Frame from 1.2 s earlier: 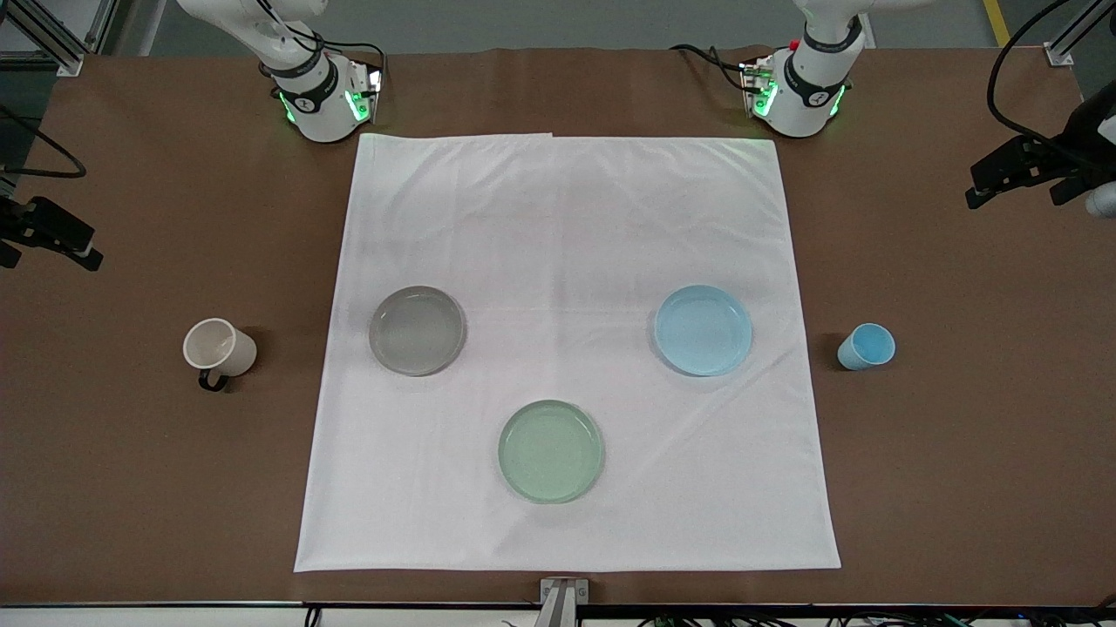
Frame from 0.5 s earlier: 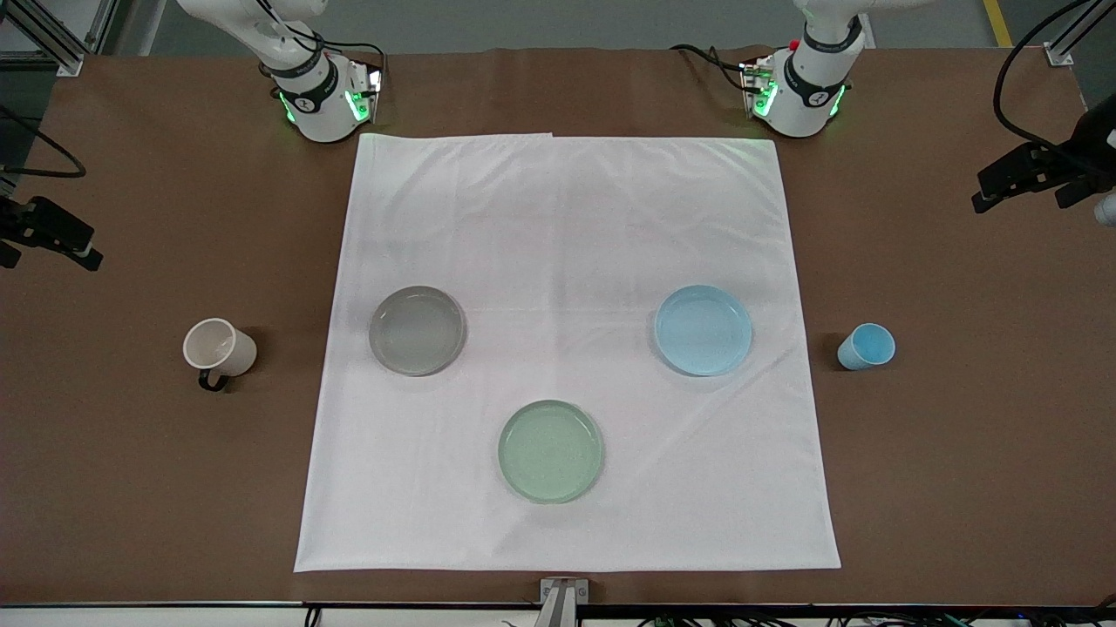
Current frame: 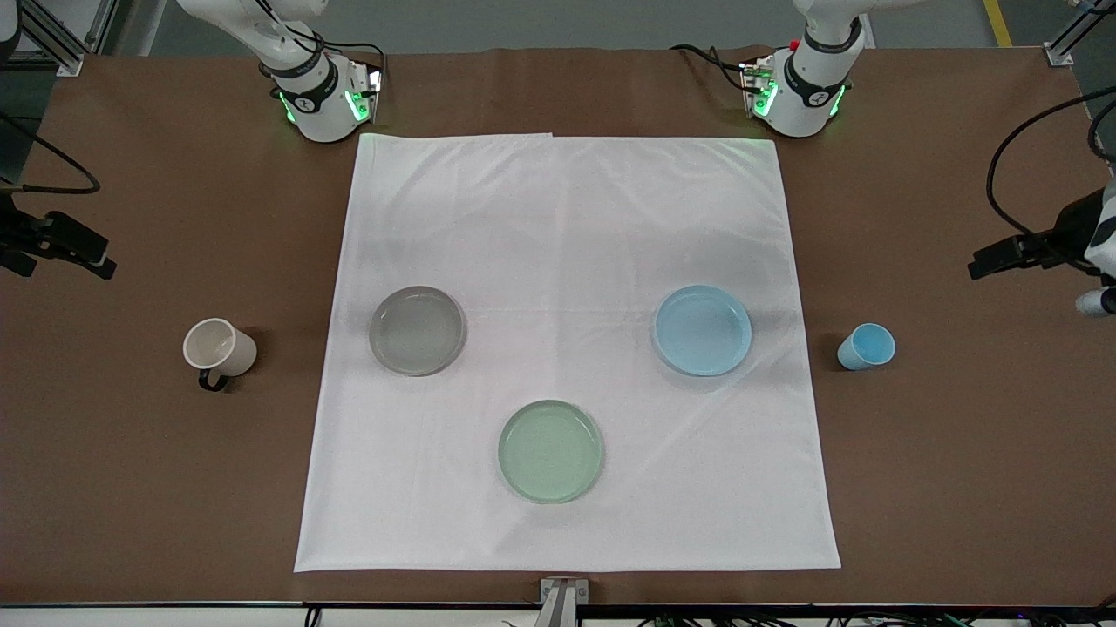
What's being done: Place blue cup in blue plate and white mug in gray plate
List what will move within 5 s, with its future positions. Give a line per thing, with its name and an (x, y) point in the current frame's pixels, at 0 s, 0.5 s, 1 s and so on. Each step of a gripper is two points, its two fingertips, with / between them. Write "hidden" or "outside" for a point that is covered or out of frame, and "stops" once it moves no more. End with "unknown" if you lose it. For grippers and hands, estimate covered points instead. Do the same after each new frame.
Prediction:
white mug: (220, 352) (220, 352) (220, 352) (220, 352) (220, 352) (220, 352) (218, 348) (264, 326) (346, 307) (377, 315) (407, 322)
blue cup: (867, 347) (867, 347) (867, 347) (867, 347) (867, 347) (867, 347) (865, 347) (848, 340) (806, 329) (744, 322) (683, 316)
robot's left gripper: (973, 273)/(1038, 263) (918, 322)/(971, 312) (897, 337)/(943, 329) (884, 343)/(926, 336) (881, 341)/(922, 335) (870, 343)/(907, 337) (868, 346)/(886, 343) (874, 345)/(876, 344) (798, 323)/(800, 322) (708, 307)/(709, 306) (690, 305)/(694, 304)
robot's right gripper: (37, 270)/(110, 272) (104, 334)/(163, 335) (149, 372)/(199, 375) (180, 379)/(219, 382) (196, 384)/(220, 386) (203, 384)/(216, 385) (205, 384)/(215, 385) (232, 361)/(243, 361) (370, 349)/(381, 350) (389, 362)/(399, 363) (400, 359)/(409, 360)

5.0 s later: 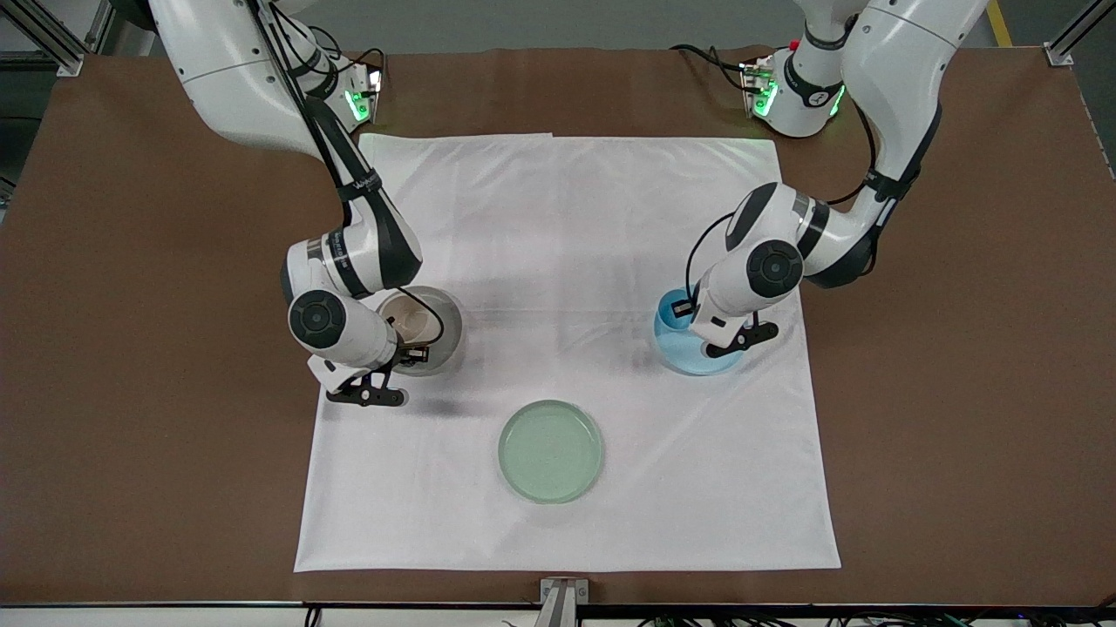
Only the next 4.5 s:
blue cup: (678, 315) (691, 315) (704, 315) stops
robot's left gripper: (691, 306)/(694, 305) (706, 311)/(708, 310) (714, 316)/(729, 310) (775, 335)/(825, 311) (872, 317)/(939, 296) (943, 233)/(1022, 223) (934, 214)/(1008, 207) (937, 197)/(1011, 189) stops
robot's right gripper: (401, 359)/(410, 360) (392, 354)/(416, 356) (253, 271)/(309, 279) (133, 237)/(191, 242) (62, 246)/(129, 252) (7, 250)/(81, 256) stops

